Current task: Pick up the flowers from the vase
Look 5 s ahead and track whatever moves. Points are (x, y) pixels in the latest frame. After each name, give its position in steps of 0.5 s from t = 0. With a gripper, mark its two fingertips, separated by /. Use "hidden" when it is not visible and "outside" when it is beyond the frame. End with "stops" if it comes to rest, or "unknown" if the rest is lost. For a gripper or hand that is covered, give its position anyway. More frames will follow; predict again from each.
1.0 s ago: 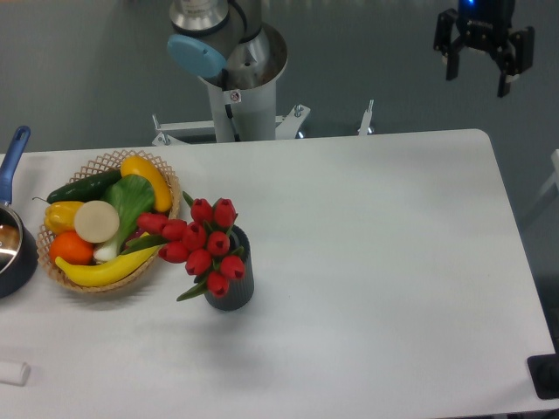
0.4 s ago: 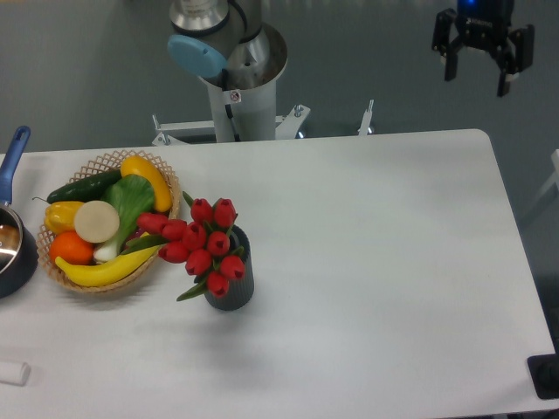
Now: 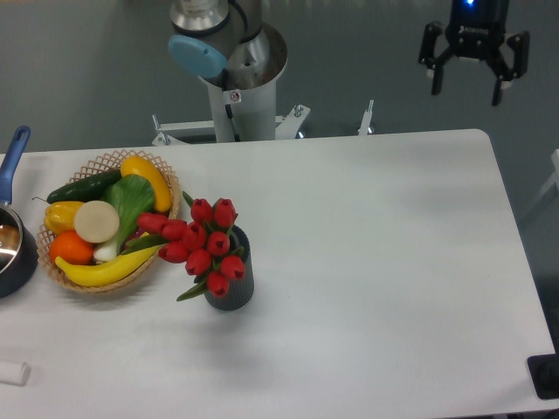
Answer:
gripper: (495, 102)/(440, 92) (446, 138)/(388, 126) (378, 171)/(324, 149) (322, 200)/(274, 175) (288, 221)/(244, 190) (263, 238)/(224, 203) (246, 251)/(210, 214) (231, 268)/(197, 229) (223, 268)/(195, 236) (216, 264)/(197, 242) (216, 262)/(198, 242)

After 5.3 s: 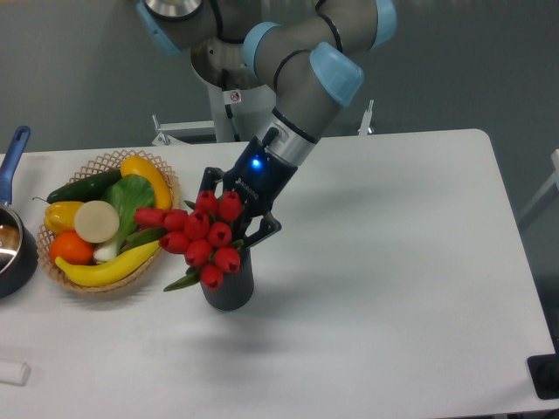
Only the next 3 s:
red tulip bouquet: (200, 238) (204, 223) (212, 203) (250, 174) (303, 163) (375, 173) (415, 179)
gripper: (217, 258)/(197, 239) (213, 244)/(190, 224) (222, 233)/(196, 213) (253, 210)/(223, 190) (295, 187)/(262, 168) (378, 198)/(343, 184) (418, 216)/(383, 202)

